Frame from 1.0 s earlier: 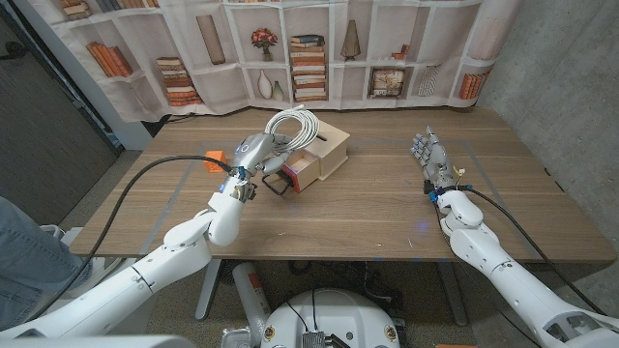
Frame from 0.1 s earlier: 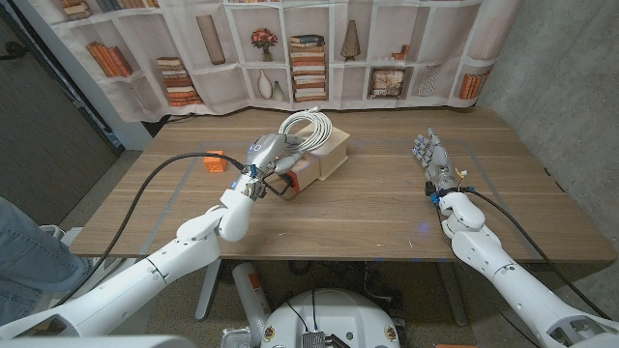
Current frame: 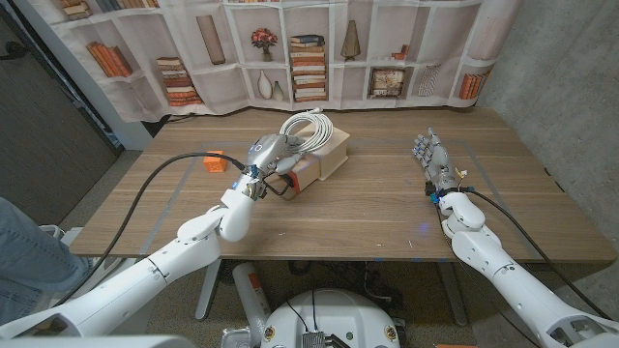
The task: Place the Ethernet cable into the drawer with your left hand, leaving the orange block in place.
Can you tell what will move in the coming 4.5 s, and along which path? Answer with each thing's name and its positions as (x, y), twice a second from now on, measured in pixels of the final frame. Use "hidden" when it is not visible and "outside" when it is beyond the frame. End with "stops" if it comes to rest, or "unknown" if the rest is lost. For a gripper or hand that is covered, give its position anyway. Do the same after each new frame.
coiled white Ethernet cable: (307, 132) (310, 135) (310, 137) (307, 143) (304, 149) (303, 154) stops

